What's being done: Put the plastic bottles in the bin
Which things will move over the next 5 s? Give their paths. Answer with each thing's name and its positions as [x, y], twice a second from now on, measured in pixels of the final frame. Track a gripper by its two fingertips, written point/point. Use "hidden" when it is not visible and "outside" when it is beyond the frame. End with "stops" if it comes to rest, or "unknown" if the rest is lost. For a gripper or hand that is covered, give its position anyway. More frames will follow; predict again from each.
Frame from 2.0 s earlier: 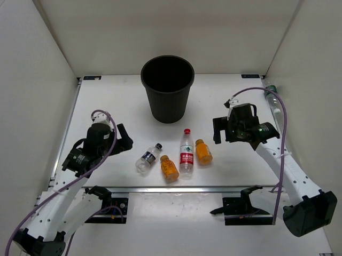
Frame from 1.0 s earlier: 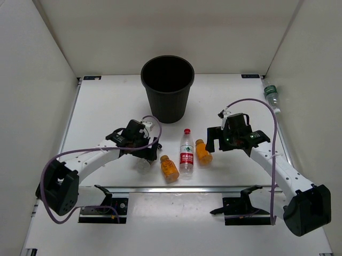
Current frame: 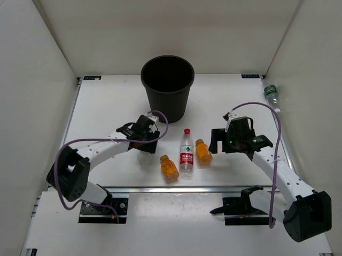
small clear bottle with black cap: [147, 148] [162, 79] hidden hidden hidden hidden hidden hidden hidden hidden hidden
orange bottle: [203, 152] [203, 152] [201, 149] [200, 147] [200, 145] [199, 132] [196, 101] [175, 83] hidden hidden hidden
orange bottle: [169, 169] [169, 169] [169, 169] [169, 169] [169, 169] [169, 169] [169, 169] [169, 169] [169, 169] [167, 144] [164, 100]
robot's left gripper: [144, 147]/[155, 149] [154, 69]/[167, 71] [166, 66]/[184, 68] [148, 86]/[167, 89] [125, 145]/[142, 145] [120, 151]/[137, 150] [123, 152]/[140, 151] [135, 160]/[150, 158] [148, 160]/[164, 158] [158, 168]/[175, 166] [155, 158]/[168, 157]
robot's right gripper: [209, 149]/[227, 148] [203, 151]/[221, 147] [201, 153]/[218, 150] [195, 148]/[211, 142] [197, 145]/[210, 134] [196, 147]/[205, 138] [194, 117]/[204, 107] [163, 70]/[177, 56] [182, 79]/[202, 68] [234, 110]/[258, 111] [226, 134]/[247, 134]

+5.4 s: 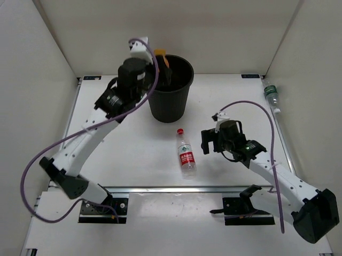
orange bottle: [161, 61] [166, 63] [173, 83] hidden [175, 88] stops
clear bottle with red cap and label: [186, 153] [188, 151] [190, 149] [172, 114] [174, 59] [173, 81] [163, 88] [159, 88] stops
clear bottle with green label: [271, 96] [271, 96] [271, 96] [271, 96] [271, 96] hidden hidden hidden hidden hidden [162, 65]
robot's left gripper: [154, 71]/[170, 70] [153, 69]/[172, 69] [115, 101]/[135, 98] [115, 153]/[131, 147] [118, 155]/[134, 149] [119, 148]/[135, 142] [116, 147]/[133, 142] [118, 145]/[134, 140] [117, 141]/[134, 135] [115, 138]/[131, 131] [115, 138]/[131, 133]
robot's right gripper: [202, 145]/[221, 140] [183, 150]/[200, 142] [182, 151]/[197, 144] [167, 133]/[175, 127] [166, 57]/[180, 49] [185, 56]/[205, 47] [255, 78]/[276, 78] [265, 97]/[283, 96] [269, 97]/[279, 97] [263, 78]/[271, 78] [184, 54]/[191, 50]

